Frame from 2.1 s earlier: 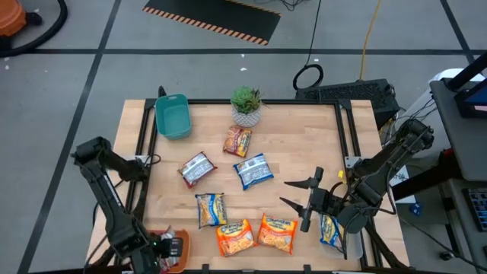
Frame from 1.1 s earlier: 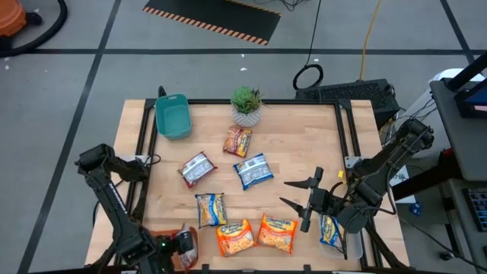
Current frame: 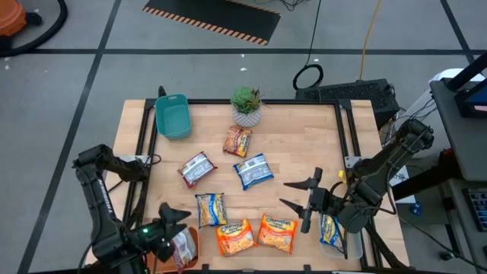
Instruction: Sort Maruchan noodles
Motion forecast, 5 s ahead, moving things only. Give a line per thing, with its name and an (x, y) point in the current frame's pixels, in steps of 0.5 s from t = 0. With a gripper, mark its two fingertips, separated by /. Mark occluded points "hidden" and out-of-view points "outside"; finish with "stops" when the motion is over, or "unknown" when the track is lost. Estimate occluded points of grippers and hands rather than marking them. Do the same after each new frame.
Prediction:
blue and white noodle packet: (253, 171) (253, 171) (253, 171) (253, 171) (253, 171) (252, 171) (251, 171) (251, 171) (254, 170) (255, 177) (258, 195)
robot's left gripper: (192, 212)/(188, 223) (194, 191)/(200, 208) (187, 173)/(194, 188) (180, 167)/(185, 179) (183, 174)/(188, 187) (189, 190)/(192, 204) (188, 191)/(190, 205) (188, 191)/(191, 205) (191, 185)/(194, 199) (191, 184)/(194, 198) (201, 204)/(200, 220)
robot's right gripper: (280, 199)/(284, 185) (276, 213)/(278, 199) (269, 204)/(272, 192) (263, 191)/(267, 181) (266, 182)/(269, 172) (271, 180)/(275, 171) (269, 180)/(273, 171) (267, 176)/(268, 174) (265, 171)/(265, 171) (267, 173)/(267, 173) (266, 197)/(266, 197)

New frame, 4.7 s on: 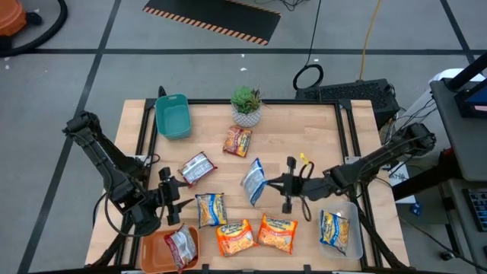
blue and white noodle packet: (254, 182) (260, 204) (264, 212) (265, 217) (267, 228) (267, 229) (267, 230) (267, 231) (264, 227) (261, 224) (258, 223)
robot's left gripper: (192, 185)/(195, 199) (205, 212)/(202, 229) (226, 221)/(222, 237) (248, 224)/(245, 240) (255, 234)/(249, 249) (256, 234)/(249, 248) (256, 233)/(249, 248) (258, 228)/(253, 243) (258, 228)/(252, 243) (258, 225)/(252, 240) (255, 226)/(252, 238)
robot's right gripper: (264, 182)/(264, 182) (267, 204)/(267, 204) (272, 210)/(272, 210) (274, 216)/(274, 216) (276, 226)/(276, 226) (268, 222)/(268, 222) (267, 223)/(267, 223) (269, 227)/(269, 227) (267, 224)/(267, 224) (260, 218)/(260, 218) (257, 215)/(257, 215)

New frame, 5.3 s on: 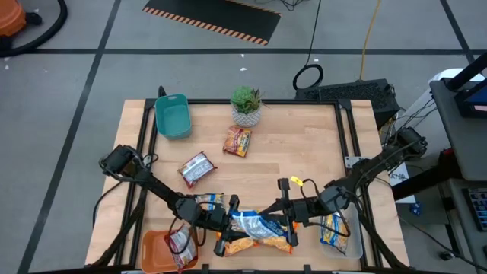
blue and white noodle packet: (257, 224) (260, 218) (258, 214) (260, 209) (258, 205) (257, 206) (257, 206) (266, 212) (289, 225) (320, 235) (337, 234)
robot's left gripper: (255, 228)/(253, 236) (256, 216)/(256, 224) (255, 211)/(256, 219) (256, 208)/(257, 216) (257, 208)/(258, 216) (257, 209)/(258, 217) (256, 209)/(257, 221) (233, 201)/(233, 220) (212, 194)/(214, 212) stops
robot's right gripper: (258, 216)/(258, 216) (273, 206)/(274, 193) (270, 217)/(270, 198) (269, 218)/(268, 199) (261, 212)/(261, 194) (261, 212)/(260, 200) (262, 211)/(261, 201) (268, 213)/(267, 203) (295, 242)/(293, 234) (329, 252)/(330, 245) (339, 233)/(341, 226)

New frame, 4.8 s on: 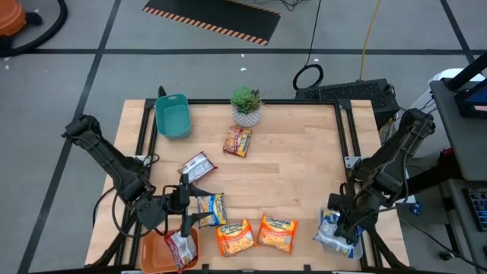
blue and white noodle packet: (336, 236) (338, 231) (339, 228) (339, 227) (339, 226) (337, 227) (338, 226) (341, 227) stops
blue and yellow noodle packet: (334, 231) (334, 231) (334, 231) (334, 231) (334, 232) (333, 233) (335, 234) (339, 237) (344, 239) stops
robot's right gripper: (337, 235)/(338, 229) (339, 232)/(340, 225) (342, 228)/(345, 216) (346, 218)/(349, 209) (343, 221)/(345, 218) (338, 220)/(338, 219) (343, 220)/(343, 220) (334, 225)/(334, 225) (335, 224)/(335, 223) (310, 224)/(310, 223) (281, 208)/(281, 204)

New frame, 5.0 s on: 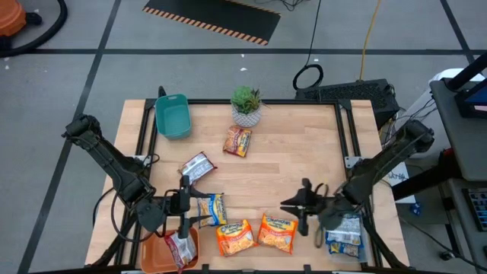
dark red noodle packet: (181, 247) (181, 247) (181, 247) (181, 247) (174, 246) stops
robot's left gripper: (212, 197)/(212, 216) (211, 197)/(211, 215) (210, 205)/(208, 223) (194, 231)/(191, 248) (169, 231)/(169, 248) (179, 211)/(180, 227) (171, 175)/(176, 189) (174, 165)/(177, 178) (179, 162)/(183, 175) (185, 162)/(188, 175) (189, 165)/(192, 178)
robot's right gripper: (281, 208)/(281, 204) (284, 228)/(284, 217) (291, 226)/(292, 215) (286, 221)/(286, 210) (285, 221)/(286, 209) (274, 221)/(274, 210) (260, 213)/(258, 201) (263, 192)/(260, 181) (271, 173)/(268, 160) (274, 175)/(271, 162) (273, 180)/(271, 167)

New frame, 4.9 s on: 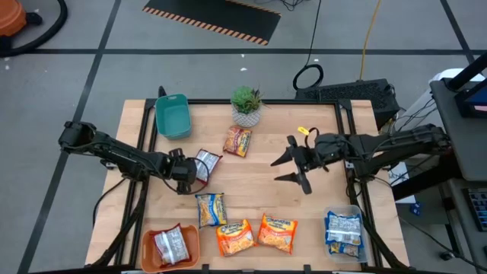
dark red noodle packet: (204, 166) (205, 165) (211, 170) (217, 168) (222, 165) (224, 159) (227, 165) (228, 167) (228, 167) (228, 169) (228, 177)
robot's left gripper: (187, 164)/(190, 177) (191, 165)/(193, 173) (199, 162)/(199, 163) (210, 153)/(210, 153) (215, 152)/(215, 152) (213, 146)/(213, 146) (217, 152)/(217, 152) (218, 155)/(218, 155) (218, 155)/(219, 157) (204, 151)/(208, 163) (203, 168)/(203, 181)
robot's right gripper: (274, 179)/(271, 167) (273, 184)/(270, 171) (257, 183)/(255, 169) (245, 180)/(245, 169) (239, 177)/(242, 161) (239, 172)/(242, 156) (230, 174)/(231, 158) (229, 173)/(229, 162) (229, 169)/(229, 162) (230, 166)/(230, 159) (230, 179)/(229, 172)

